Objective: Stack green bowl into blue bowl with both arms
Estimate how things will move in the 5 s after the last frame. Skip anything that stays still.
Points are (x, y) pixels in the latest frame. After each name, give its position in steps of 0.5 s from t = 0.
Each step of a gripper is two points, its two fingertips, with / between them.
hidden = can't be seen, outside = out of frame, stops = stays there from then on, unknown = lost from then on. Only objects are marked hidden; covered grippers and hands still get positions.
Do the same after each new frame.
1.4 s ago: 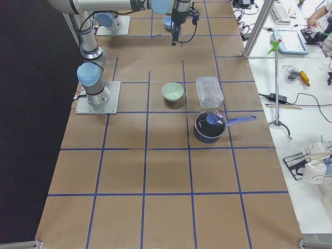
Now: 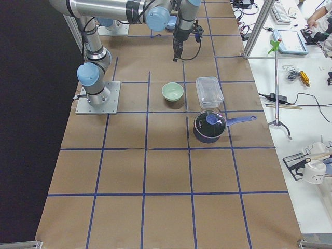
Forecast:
green bowl: (173, 92) (173, 92) (173, 92) (173, 92) (173, 92) (173, 92) (174, 91) (176, 88) (176, 78) (177, 68) (179, 58)
blue bowl: (171, 22) (171, 22) (171, 22) (171, 22) (173, 22) (177, 27) (184, 38) (190, 46) hidden hidden hidden
left gripper: (175, 61)/(176, 58) (172, 81)/(173, 77) (171, 93)/(173, 89) (173, 101)/(174, 97) (172, 105)/(173, 100) (171, 105)/(172, 101) (174, 102)/(175, 99) (176, 97)/(177, 95) (177, 88)/(177, 86) (177, 78)/(178, 76) (179, 68)/(179, 66)
right gripper: outside (172, 17)/(173, 15) (172, 21)/(173, 18) (172, 27)/(172, 24) (173, 27)/(174, 25) (177, 31)/(177, 29) (184, 42)/(184, 40) (188, 49)/(189, 46) (187, 44)/(187, 42) (185, 39)/(185, 37) (184, 36)/(184, 34)

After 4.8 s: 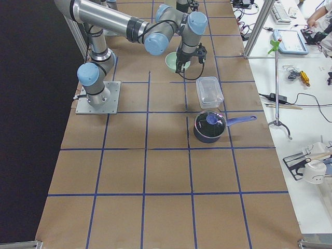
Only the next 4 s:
green bowl: (177, 62) (180, 52) (183, 43) (185, 41) (186, 47) (186, 51) stops
left gripper: (178, 73)/(178, 71) (180, 62)/(180, 60) (182, 50)/(182, 49) (183, 47)/(184, 45) (184, 51)/(185, 49) (185, 54)/(186, 51) (185, 52)/(186, 49) (179, 49)/(180, 46) (172, 46)/(174, 44)

